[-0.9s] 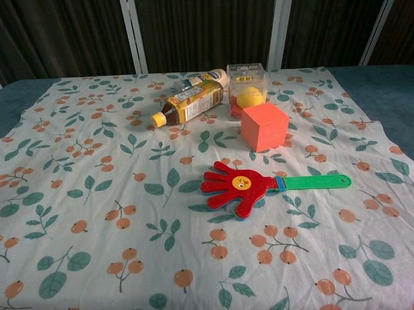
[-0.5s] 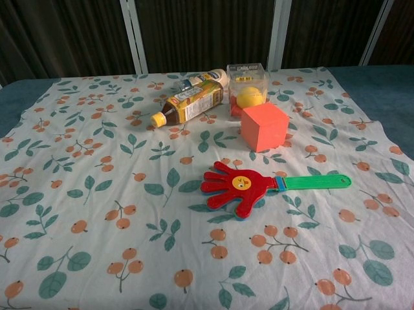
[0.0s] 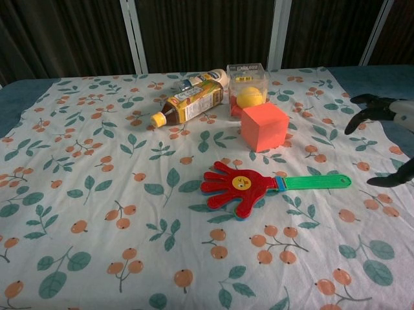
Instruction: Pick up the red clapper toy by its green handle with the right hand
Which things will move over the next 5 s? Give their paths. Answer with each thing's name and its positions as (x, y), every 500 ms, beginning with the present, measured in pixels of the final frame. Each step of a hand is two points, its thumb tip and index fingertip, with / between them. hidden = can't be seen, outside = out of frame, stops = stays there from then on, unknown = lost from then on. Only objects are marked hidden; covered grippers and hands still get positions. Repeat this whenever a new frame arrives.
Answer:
red hand-shaped clapper toy with green handle: (261, 187) (261, 187) (261, 187) (263, 187) (262, 187) (252, 172) (241, 145) (355, 35) (267, 101) (345, 25) (287, 59)
right robot hand: (368, 181)/(347, 132) (307, 192)/(296, 167) (294, 192)/(288, 174) (294, 193)/(290, 177) (294, 192)/(289, 176) (284, 177)/(282, 160) (276, 153)/(276, 136) (350, 41)/(355, 31) (300, 115)/(300, 97) (339, 33)/(351, 24) (313, 79)/(319, 62)

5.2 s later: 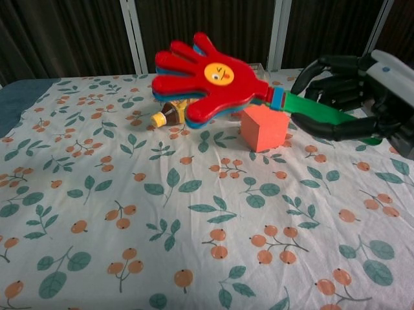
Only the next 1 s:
red hand-shaped clapper toy with green handle: (245, 89) (243, 154) (264, 192)
right robot hand: (292, 116)/(294, 93) (287, 162)/(284, 141) (300, 181)/(281, 141)

